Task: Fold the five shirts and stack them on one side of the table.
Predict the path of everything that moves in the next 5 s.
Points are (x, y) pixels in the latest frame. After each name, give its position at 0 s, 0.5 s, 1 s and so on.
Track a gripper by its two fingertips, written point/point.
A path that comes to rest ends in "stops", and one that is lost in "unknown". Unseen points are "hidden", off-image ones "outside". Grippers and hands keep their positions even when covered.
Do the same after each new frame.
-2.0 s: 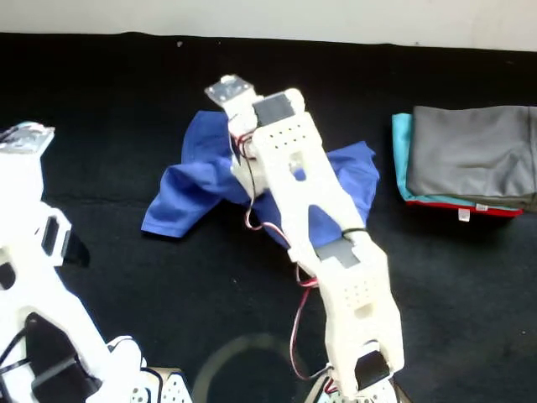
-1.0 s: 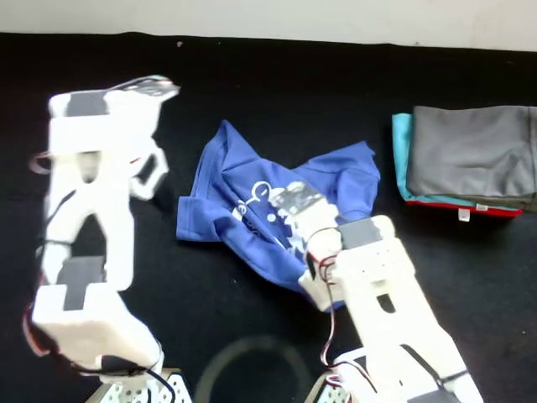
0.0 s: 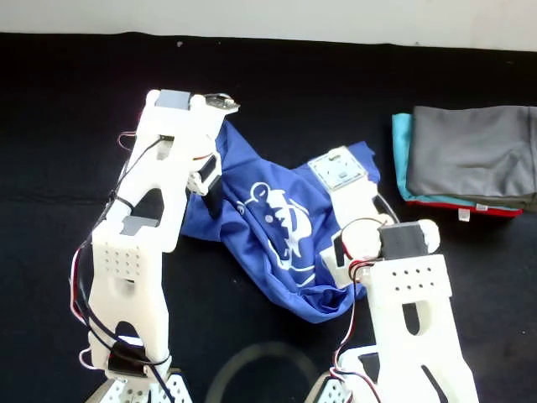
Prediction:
blue T-shirt with bear print: (285, 222) (285, 223) (284, 223) (283, 224) (282, 224) (282, 225) (268, 225) (255, 225) stops
left gripper: (191, 216)/(216, 219) (202, 239)/(213, 242) (173, 244)/(201, 251) (179, 252)/(201, 257) (186, 259)/(200, 262) (192, 266)/(199, 268) (143, 244)/(150, 246) (94, 222)/(101, 223) stops
right gripper: (351, 272)/(379, 261) (351, 272)/(379, 261) (351, 272)/(379, 261) (351, 272)/(379, 261) (351, 272)/(379, 261) (351, 272)/(379, 261) (344, 277)/(372, 267) (336, 283)/(365, 273) (289, 276)/(315, 263) (265, 275)/(289, 261) (269, 247)/(279, 241)

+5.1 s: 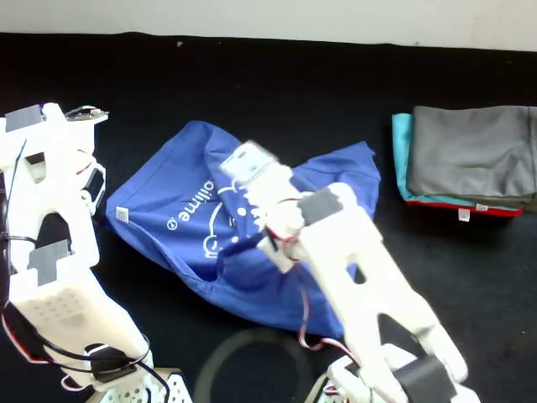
blue T-shirt with bear print: (256, 223) (270, 191) (299, 165) (301, 168) (306, 198) (310, 245) (310, 263) (309, 259) (305, 252) (287, 229) (269, 205)
left gripper: (94, 222)/(101, 223) (94, 189)/(102, 191) (81, 175)/(89, 177) (62, 171)/(72, 173) (32, 172)/(44, 175) (13, 205)/(28, 208) (16, 226)/(33, 229) (27, 225)/(42, 229) (41, 217)/(54, 222) (71, 179)/(82, 184) (101, 142)/(110, 145)
right gripper: (270, 239)/(278, 235) (357, 139)/(367, 136) (388, 69)/(403, 71) (451, 65)/(467, 68) (511, 76)/(519, 81) (535, 167)/(535, 175) (535, 200)/(535, 208) (534, 164)/(535, 171) (521, 129)/(524, 135) (457, 103)/(463, 107) (394, 78)/(402, 78)

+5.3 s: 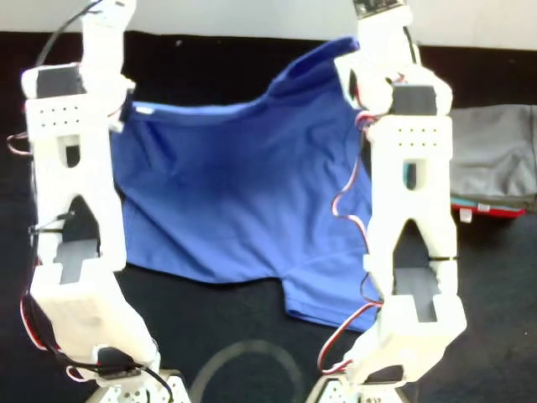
blue T-shirt with bear print: (258, 191) (263, 205) (268, 219) (268, 223) (268, 224) (268, 225) (267, 226) (267, 227) (269, 225) (272, 222) (272, 216)
left gripper: (119, 119)/(127, 122) (129, 165)/(136, 168) (138, 212)/(145, 214) (144, 242)/(151, 245) (149, 270)/(156, 271) (154, 284)/(162, 285) (160, 289)/(168, 290) (165, 295)/(175, 296) (157, 262)/(166, 263) (149, 230)/(157, 231) (130, 195)/(138, 197)
right gripper: (356, 62)/(365, 61) (359, 93)/(368, 91) (363, 123)/(372, 122) (362, 160)/(371, 158) (361, 199)/(370, 197) (361, 213)/(369, 212) (361, 213)/(369, 211) (361, 212)/(369, 210) (374, 187)/(383, 186) (387, 162)/(396, 161) (400, 131)/(411, 130)

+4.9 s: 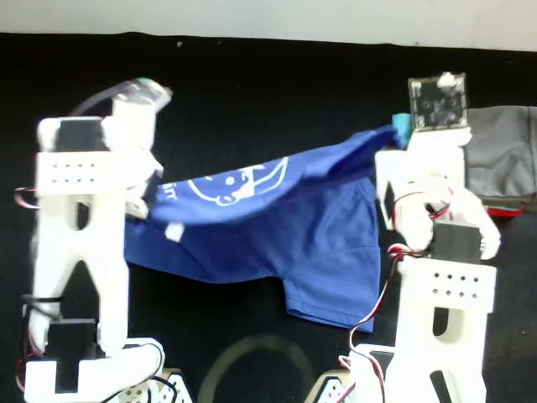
blue T-shirt with bear print: (274, 221) (265, 196) (277, 216) (285, 281) (294, 235) (245, 183) (242, 195) (240, 207) (240, 218) (241, 224) (243, 233)
left gripper: (143, 204)/(150, 206) (79, 158)/(87, 160) (39, 187)/(51, 189) (7, 226)/(21, 227) (39, 202)/(50, 205) (79, 118)/(87, 121) (95, 135)/(102, 137) (108, 161)/(115, 162) (113, 199)/(120, 201) (111, 236)/(117, 238) (106, 267)/(112, 269)
right gripper: (397, 143)/(407, 142) (413, 82)/(426, 82) (443, 74)/(458, 71) outside (508, 71)/(524, 69) (382, 3)/(394, 3) (361, 50)/(371, 49) (346, 100)/(354, 98) (347, 146)/(355, 144) (362, 180)/(369, 178) (359, 233)/(367, 231)

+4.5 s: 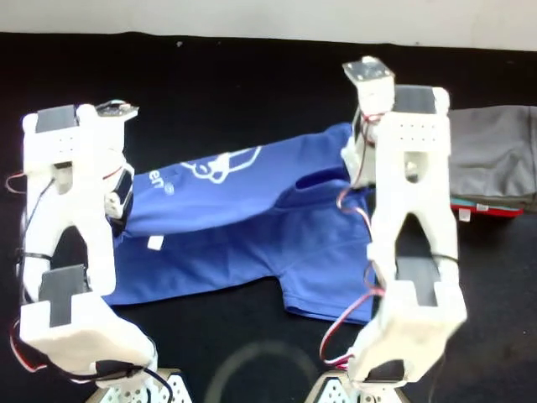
blue T-shirt with bear print: (241, 224) (243, 233) (243, 234) (243, 234) (243, 234) (243, 234) (243, 234) (241, 233) (236, 229) (232, 226) (230, 224)
left gripper: (111, 236)/(117, 238) (106, 267)/(112, 269) (102, 278)/(109, 280) (110, 291)/(121, 293) (106, 285)/(133, 287) (87, 252)/(111, 254) (94, 218)/(122, 217) (91, 218)/(104, 222) (93, 213)/(104, 216) (95, 208)/(103, 210) (92, 208)/(105, 210)
right gripper: (362, 180)/(369, 178) (359, 233)/(367, 231) (363, 249)/(371, 247) (360, 273)/(370, 271) (358, 280)/(378, 276) (352, 234)/(378, 228) (319, 187)/(347, 181) (316, 181)/(338, 175) (316, 172)/(333, 168) (316, 164)/(328, 161) (313, 166)/(329, 162)

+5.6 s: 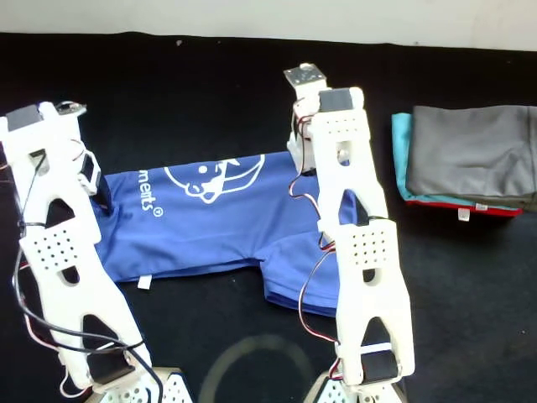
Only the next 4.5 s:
left gripper: (84, 212)/(110, 215) (75, 208)/(100, 208) (67, 203)/(90, 202) (52, 208)/(78, 207) (78, 237)/(103, 237) (96, 259)/(119, 263) stops
right gripper: (307, 175)/(334, 169) (306, 159)/(334, 154) (306, 143)/(333, 139) (308, 141)/(338, 135) (324, 206)/(355, 197) (332, 284)/(357, 274) (357, 299)/(375, 291) (350, 301)/(368, 293) (328, 302)/(345, 293) (306, 304)/(323, 294)

